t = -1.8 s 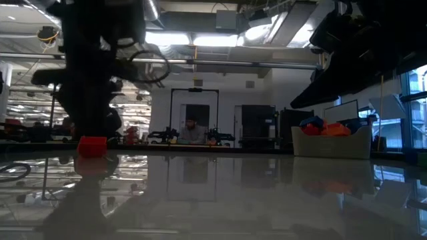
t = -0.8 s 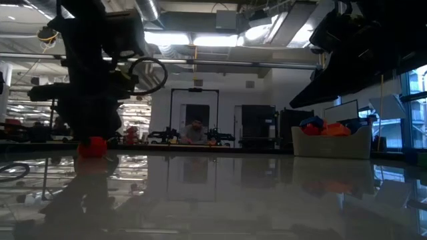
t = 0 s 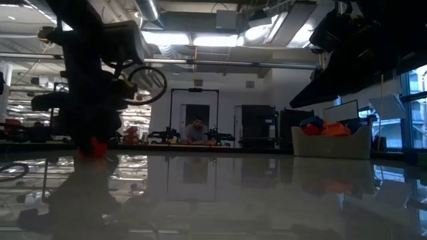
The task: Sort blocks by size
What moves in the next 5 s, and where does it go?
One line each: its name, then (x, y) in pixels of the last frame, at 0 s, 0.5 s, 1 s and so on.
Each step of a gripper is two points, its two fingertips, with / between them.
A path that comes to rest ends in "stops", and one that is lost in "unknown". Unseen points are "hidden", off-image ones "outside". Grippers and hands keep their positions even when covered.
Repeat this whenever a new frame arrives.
robot's left gripper: (107, 149)/(91, 154) (99, 152)/(92, 154) (92, 94)/(86, 90) outside outside outside (124, 2)/outside (194, 21)/(183, 7) (183, 48)/(175, 38) (186, 66)/(179, 59) (186, 66)/(179, 59)
robot's right gripper: (295, 101)/(291, 106) (295, 101)/(291, 106) (295, 101)/(291, 106) (295, 101)/(291, 106) (295, 101)/(291, 106) (295, 101)/(291, 106) (295, 101)/(291, 106) (314, 86)/(312, 91) (355, 102)/(360, 102) (388, 127)/(395, 124) (406, 150)/(415, 142)

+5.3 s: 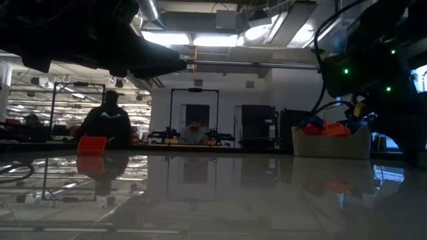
dark blue block: (414, 156) (414, 156) (365, 122) (305, 81) (245, 39) (235, 33) (231, 30) (228, 32) (227, 32) (184, 35) (114, 41)
robot's left gripper: (186, 66)/(179, 59) (186, 66)/(179, 59) (186, 66)/(179, 59) (192, 61)/(186, 57) (215, 39)/(212, 41) (235, 31)/(234, 35) (235, 26)/(236, 30) (236, 26)/(236, 31) (236, 26)/(236, 33) (236, 27)/(236, 32) (214, 31)/(211, 34)
robot's right gripper: (417, 161)/(424, 151) (422, 167)/(424, 161) (378, 154)/(381, 151) (275, 102)/(276, 109) (241, 31)/(239, 47) (229, 25)/(228, 43) (225, 22)/(224, 39) (224, 26)/(224, 44) (223, 26)/(224, 43) (223, 21)/(223, 47) (258, 20)/(254, 51)

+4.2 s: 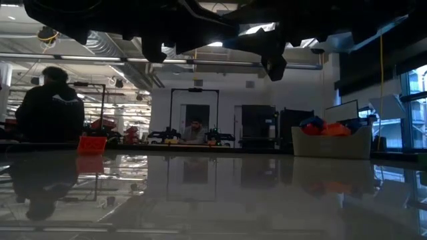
dark blue block: (226, 31) (156, 37) (87, 44) (17, 51) hidden hidden hidden hidden hidden hidden hidden
robot's left gripper: (236, 26)/(236, 32) (235, 27)/(235, 31) (173, 43)/(165, 40) outside outside outside (114, 25)/outside (203, 51)/(203, 42) (221, 116)/(223, 115) (219, 121)/(220, 122) (218, 122)/(219, 123)
robot's right gripper: (223, 25)/(223, 42) (234, 12)/(232, 46) (259, 47)/(258, 71) (257, 81)/(258, 98) (257, 81)/(258, 97) (257, 82)/(258, 98) (257, 80)/(257, 97) (302, 99)/(304, 107) (380, 113)/(388, 108) outside outside

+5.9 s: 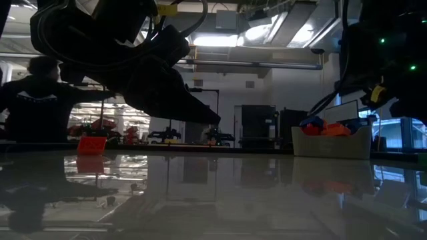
dark blue block: hidden hidden hidden (373, 157) (373, 157) (373, 157) (373, 157) (371, 157) (308, 124) (278, 86) (258, 49)
robot's left gripper: (218, 122)/(219, 123) (218, 122)/(219, 122) (218, 122)/(219, 123) (218, 122)/(219, 123) (218, 123)/(219, 124) (218, 123)/(219, 124) (218, 123)/(219, 124) (218, 122)/(219, 124) (225, 79)/(222, 81) (228, 53)/(231, 62) (230, 44)/(234, 52)
robot's right gripper: outside outside (372, 147)/(373, 147) (358, 124)/(361, 126) (360, 127)/(363, 128) (371, 150)/(373, 148) (373, 168)/(376, 165) (369, 166)/(371, 165) (303, 129)/(304, 135) (270, 84)/(269, 96) (250, 42)/(248, 58)

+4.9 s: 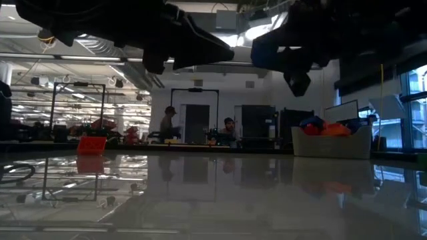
dark blue block: (265, 52) (228, 35) (225, 32) (205, 20) (133, 27) (19, 28) hidden hidden hidden hidden hidden
robot's left gripper: (229, 48)/(233, 56) (234, 33)/(239, 41) (235, 32)/(238, 38) (227, 16)/(228, 19) (152, 31)/(149, 30) outside outside outside (88, 71)/(85, 62) (110, 93)/(110, 88) (107, 126)/(105, 135)
robot's right gripper: (256, 46)/(254, 61) (219, 26)/(217, 43) (213, 22)/(212, 45) (217, 7)/(212, 43) outside/(213, 36) (221, 8)/(214, 43) (223, 20)/(215, 52) (224, 24)/(216, 56) (225, 29)/(217, 60) (225, 32)/(218, 62) (226, 38)/(219, 67)

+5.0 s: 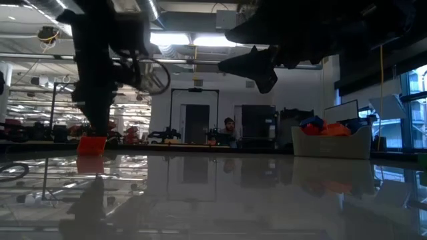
large red block: (92, 145) (92, 145) (92, 145) (99, 137) (130, 86) (172, 13) hidden hidden hidden hidden hidden
robot's left gripper: (107, 126)/(105, 135) (102, 136)/(96, 148) (98, 142)/(91, 156) (101, 144)/(98, 151) (144, 94)/(143, 93) (182, 20)/(180, 8) outside outside outside outside outside
robot's right gripper: (226, 38)/(219, 67) (227, 43)/(220, 71) (226, 44)/(220, 71) (227, 48)/(221, 75) (239, 43)/(234, 64) (226, 13)/(222, 11) outside outside outside outside outside

